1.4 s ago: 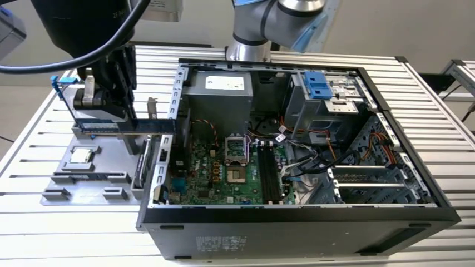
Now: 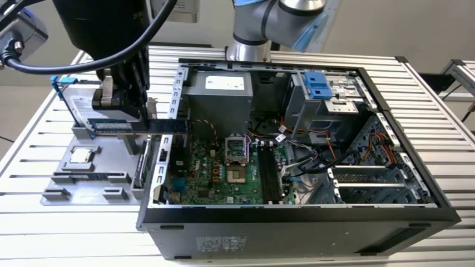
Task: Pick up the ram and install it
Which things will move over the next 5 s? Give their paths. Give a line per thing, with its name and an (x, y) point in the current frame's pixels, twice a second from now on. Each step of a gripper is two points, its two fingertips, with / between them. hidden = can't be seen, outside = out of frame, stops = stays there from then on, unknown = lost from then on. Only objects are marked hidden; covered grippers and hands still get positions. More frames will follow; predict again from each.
blue RAM stick: (139, 127) (143, 127) (147, 127) (152, 127) (156, 127) (161, 127) (166, 127) (171, 127) (177, 127) (182, 127) (189, 127)
gripper: (142, 128)/(142, 128) (146, 128)/(146, 128) (150, 128)/(150, 128) (154, 128)/(154, 128) (159, 128)/(159, 128) (164, 128)/(164, 128) (168, 128)/(168, 128) (173, 128)/(173, 128) (179, 128)/(179, 128) (184, 128)/(184, 128) (191, 128)/(191, 128)

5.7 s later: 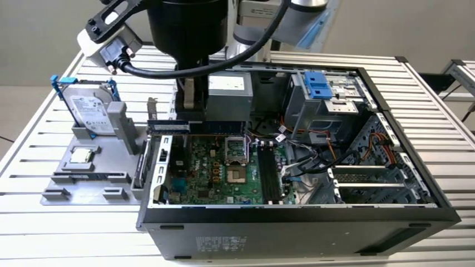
blue RAM stick: (197, 128) (203, 129) (210, 129) (217, 130) (224, 130) (231, 131) (237, 131) (243, 131) (249, 131) (255, 131) (260, 131)
gripper: (199, 129)/(199, 129) (206, 130)/(206, 130) (212, 131)/(212, 131) (219, 132)/(219, 132) (227, 132)/(227, 132) (233, 132)/(233, 132) (239, 132)/(239, 132) (245, 132)/(245, 132) (250, 132)/(250, 132) (256, 133)/(256, 133) (261, 133)/(261, 133)

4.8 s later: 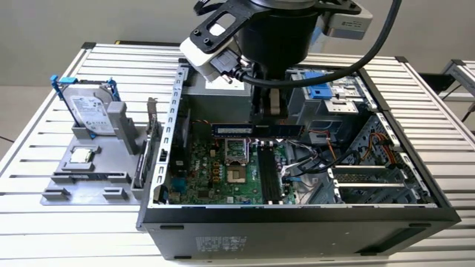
blue RAM stick: (258, 131) (263, 131) (268, 131) (272, 131) (277, 131) (283, 131) (288, 131) (292, 131) (296, 131) (301, 131) (304, 131)
gripper: (259, 133)/(259, 133) (263, 133)/(263, 133) (269, 133)/(269, 133) (274, 133)/(274, 133) (278, 133)/(278, 133) (282, 133)/(282, 133) (288, 133)/(288, 133) (292, 133)/(292, 133) (297, 133)/(297, 133) (301, 133)/(301, 133) (305, 133)/(305, 133)

